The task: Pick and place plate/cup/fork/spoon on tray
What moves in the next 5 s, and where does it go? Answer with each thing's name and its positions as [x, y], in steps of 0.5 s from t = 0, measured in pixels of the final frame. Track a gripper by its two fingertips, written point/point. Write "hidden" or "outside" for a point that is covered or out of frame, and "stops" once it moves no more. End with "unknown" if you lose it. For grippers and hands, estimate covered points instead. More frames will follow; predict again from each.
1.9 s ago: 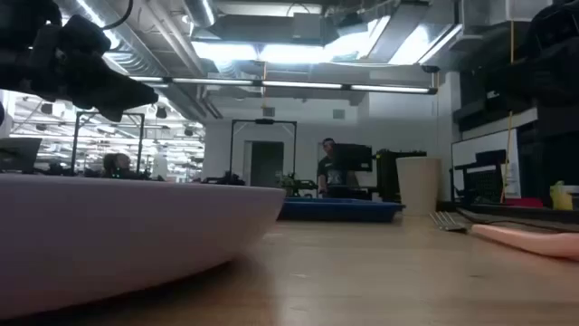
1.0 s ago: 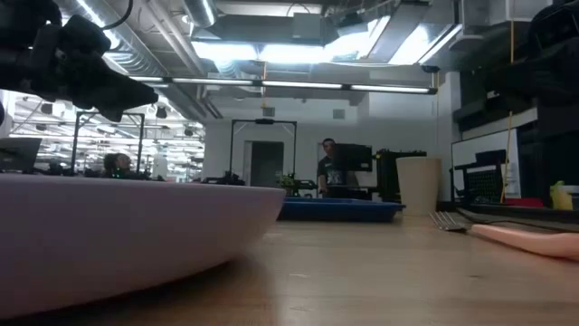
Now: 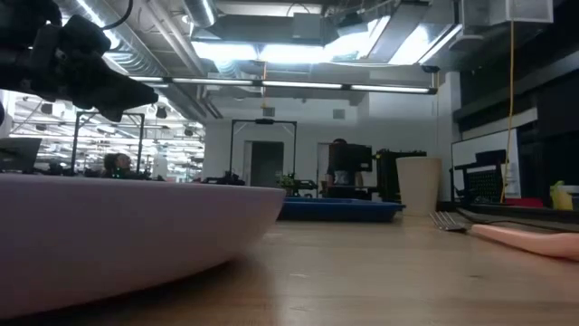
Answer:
beige paper cup: [419, 186] [419, 186] [419, 186] [419, 186] [419, 186] [418, 186] [417, 186] [415, 186] [414, 186] [414, 186] [395, 165]
robot's right gripper: outside [439, 53]/[441, 54] [433, 89]/[430, 88] [418, 124]/[415, 122] [431, 153]/[428, 151] [429, 152]/[425, 151] [425, 164]/[421, 162] [415, 149]/[412, 147] [421, 158]/[418, 157] [423, 167]/[419, 165] [410, 161]/[410, 160]

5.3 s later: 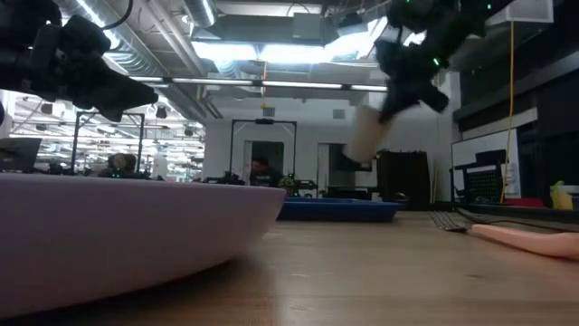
beige paper cup: [366, 134] [345, 157] [339, 180] stops
robot's right gripper: [372, 119]/[372, 119] [337, 141]/[337, 141] [337, 160]/[336, 160] [335, 158]/[334, 157] [340, 160]/[339, 159] [337, 159]/[337, 158] [338, 160]/[336, 158] [338, 158]/[336, 156] [334, 133]/[332, 130] [354, 58]/[354, 61] [443, 86]/[439, 93]

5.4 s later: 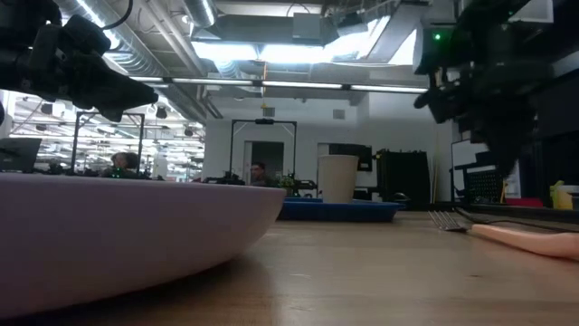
pale lilac plate: [104, 237] [104, 237] [104, 237] [104, 237] [104, 237] [103, 233] [101, 222] [87, 234] [131, 177] [237, 164] [238, 174]
robot's left gripper: [155, 97]/[152, 93] [155, 97]/[152, 93] [155, 25]/[151, 17] outside [112, 57]/[104, 46] [80, 167]/[76, 165] [74, 193]/[70, 194] [77, 199]/[76, 199] [186, 122]/[186, 122] [229, 110]/[229, 110] [212, 145]/[212, 145]
robot's right gripper: [489, 171]/[487, 175] [430, 105]/[420, 117] [450, 61]/[433, 76] [449, 62]/[432, 77] [461, 75]/[443, 88] [451, 83]/[435, 95] [454, 86]/[438, 97] [455, 86]/[438, 98] [458, 90]/[442, 101] [462, 94]/[445, 105] [466, 98]/[449, 109]

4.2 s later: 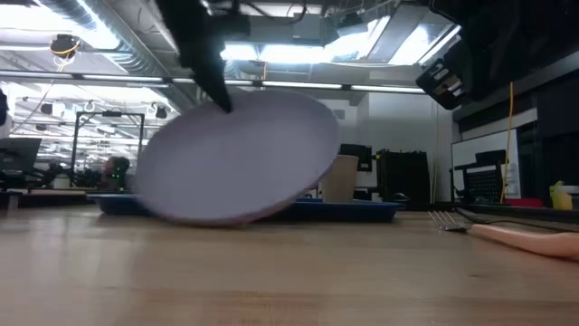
pale lilac plate: [237, 158] [238, 168] [235, 177] [230, 179] [226, 185] [221, 196] stops
robot's left gripper: [222, 104]/[222, 104] [217, 121]/[217, 121] [208, 155]/[209, 155] [203, 156]/[204, 156] [197, 156]/[199, 157] [200, 153]/[202, 154] [162, 112]/[163, 110] [139, 79]/[135, 74] [143, 76]/[138, 70] [138, 70]/[133, 65] [147, 86]/[143, 81]
robot's right gripper: [460, 91]/[443, 103] [465, 97]/[448, 108] [466, 98]/[449, 109] [466, 98]/[449, 109] [466, 98]/[449, 109] [466, 98]/[449, 109] [516, 156]/[506, 163] [500, 161]/[493, 166] [489, 154]/[481, 159] [486, 155]/[478, 160] [479, 156]/[472, 160]

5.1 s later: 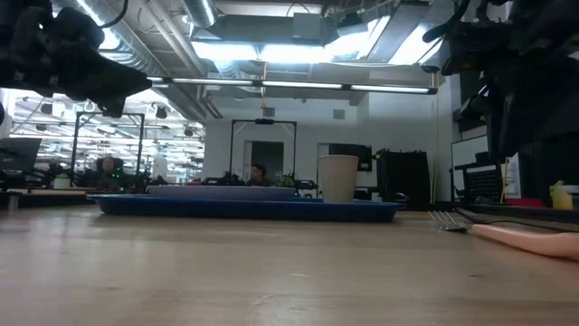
black spoon: [508, 222] [508, 222] [508, 222] [508, 222] [508, 222] [508, 222] [508, 222] [500, 221] [385, 121] [342, 162] [352, 186]
robot's right gripper: [477, 156]/[470, 160] [477, 156]/[470, 160] [459, 143]/[458, 148] [487, 169]/[496, 169] [501, 195]/[509, 194] [494, 222]/[503, 222] [493, 224]/[498, 224] [485, 222]/[486, 222] [376, 123]/[376, 123] [328, 155]/[328, 155] [336, 178]/[336, 178]

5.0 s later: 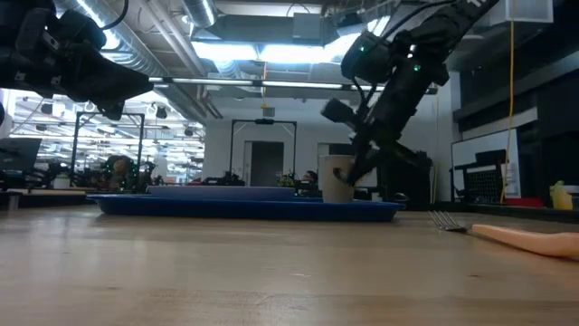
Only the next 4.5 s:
black spoon: [352, 186] [358, 196] [358, 195] [351, 192] [352, 190] [355, 200] [352, 204] stops
robot's right gripper: [336, 178]/[336, 178] [347, 192]/[347, 192] [348, 191]/[348, 191] [341, 187]/[342, 187] [340, 187]/[341, 188] [342, 201]/[344, 202] [337, 200]/[339, 201] stops

